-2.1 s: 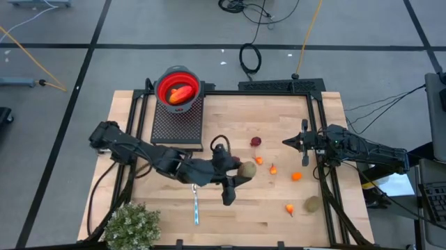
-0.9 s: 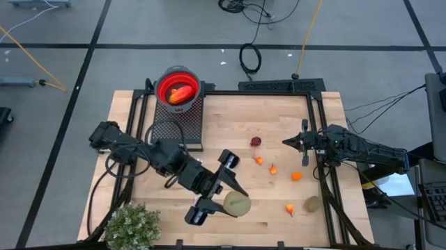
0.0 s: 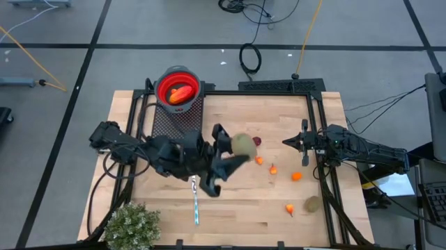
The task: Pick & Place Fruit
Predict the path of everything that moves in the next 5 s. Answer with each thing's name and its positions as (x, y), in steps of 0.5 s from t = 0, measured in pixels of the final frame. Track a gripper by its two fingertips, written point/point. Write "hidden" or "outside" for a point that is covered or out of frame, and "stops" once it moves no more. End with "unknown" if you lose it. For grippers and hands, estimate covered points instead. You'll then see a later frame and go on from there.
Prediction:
brown kiwi: (243, 147) (238, 126) (246, 138) hidden hidden hidden hidden hidden hidden hidden hidden
robot's left gripper: (248, 140)/(247, 154) (242, 121)/(242, 128) (248, 136)/(254, 142) (243, 159)/(249, 165) (216, 159)/(224, 162) (196, 147)/(204, 150) (179, 122)/(187, 126) (172, 102)/(180, 106) (170, 81)/(178, 85) (170, 72)/(177, 76) (175, 77)/(182, 82)

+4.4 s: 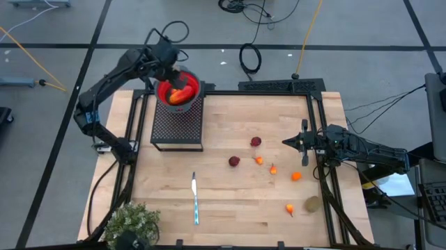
robot's left gripper: (170, 73)/(177, 77) (174, 75)/(181, 80) (170, 83)/(177, 87) (171, 88)/(177, 92) (171, 87)/(178, 91) (171, 85)/(179, 91) (169, 79)/(179, 88) (177, 79)/(189, 87) (187, 95)/(197, 104) (196, 113)/(206, 123) (206, 135)/(216, 146)

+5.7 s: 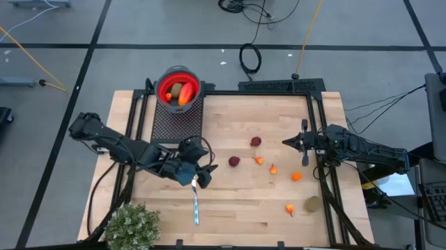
robot's left gripper: (210, 153)/(219, 165) (210, 153)/(216, 166) (196, 150)/(200, 164) (184, 147)/(186, 160) (178, 148)/(177, 162) (175, 149)/(172, 164) stops
robot's right gripper: (282, 142)/(282, 142) (282, 140)/(282, 140) (276, 138)/(276, 138) (268, 139)/(268, 139) (258, 138)/(258, 138) (249, 141)/(249, 141) (246, 143)/(246, 143) (245, 137)/(245, 136) (249, 135)/(250, 130) (252, 138)/(253, 130) (254, 141)/(253, 133)

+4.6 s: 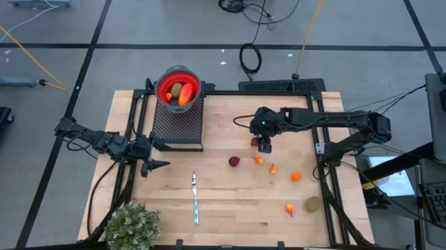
dark red round fruit: (256, 142) (256, 142) (256, 142) (256, 142) (256, 142) (256, 142) (255, 142) (255, 142) (248, 142) (236, 142) (223, 142)
robot's left gripper: (173, 150)/(170, 164) (173, 148)/(170, 163) (172, 153)/(171, 158) (171, 156)/(171, 156) (171, 156)/(171, 156) (171, 156)/(171, 156) (171, 156)/(171, 156) (171, 155)/(171, 156) (171, 148)/(171, 151) stops
robot's right gripper: (253, 138)/(254, 130) (254, 141)/(254, 133) (254, 143)/(253, 133) (257, 148)/(256, 136) (259, 150)/(257, 138) (260, 149)/(258, 137) (257, 148)/(256, 136) (257, 146)/(256, 137) (250, 146)/(249, 138) (236, 144)/(235, 135) (223, 147)/(223, 138)

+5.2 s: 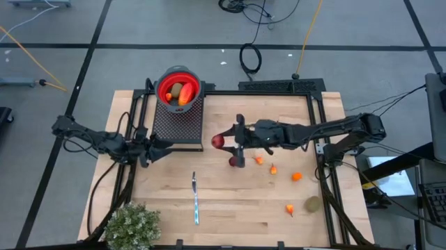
dark red round fruit: (217, 142) (217, 140) (217, 141) (217, 142) (217, 141) (221, 140) (233, 140) (238, 145) stops
robot's left gripper: (174, 145)/(172, 152) (175, 143)/(173, 150) (179, 140)/(176, 148) (183, 140)/(180, 148) (194, 141)/(191, 148) (207, 138)/(209, 141) (224, 139)/(229, 141) (233, 141)/(239, 142) (237, 142)/(242, 142) (240, 144)/(245, 144) (240, 144)/(245, 144)
robot's right gripper: (217, 146)/(218, 136) (219, 144)/(216, 136) (228, 146)/(222, 141) (223, 149)/(218, 142) (216, 147)/(216, 136) (219, 144)/(220, 133) (234, 144)/(234, 133) (239, 149)/(239, 139) stops

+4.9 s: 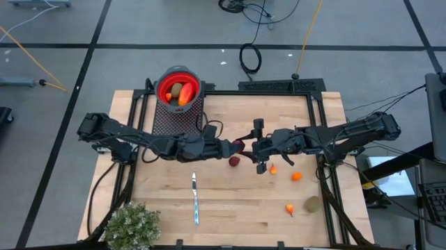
dark red round fruit: (238, 146) (238, 147) (237, 147) (236, 145) (236, 137) (236, 126) (222, 107) (209, 89) (197, 82) hidden hidden
robot's left gripper: (240, 144)/(245, 144) (241, 145)/(245, 145) (241, 147)/(244, 148) (238, 146)/(243, 146) (238, 135)/(242, 135) (239, 124)/(243, 124) (226, 103)/(231, 104) (210, 84)/(216, 86) (201, 75)/(207, 76) (176, 74)/(185, 76) (166, 80)/(175, 83)
robot's right gripper: (238, 151)/(237, 140) (237, 151)/(236, 140) (239, 151)/(238, 138) (254, 145)/(255, 131) (265, 143)/(265, 138) (277, 146)/(277, 146) (286, 146)/(286, 146) (295, 142)/(295, 142) (288, 145)/(288, 145) stops

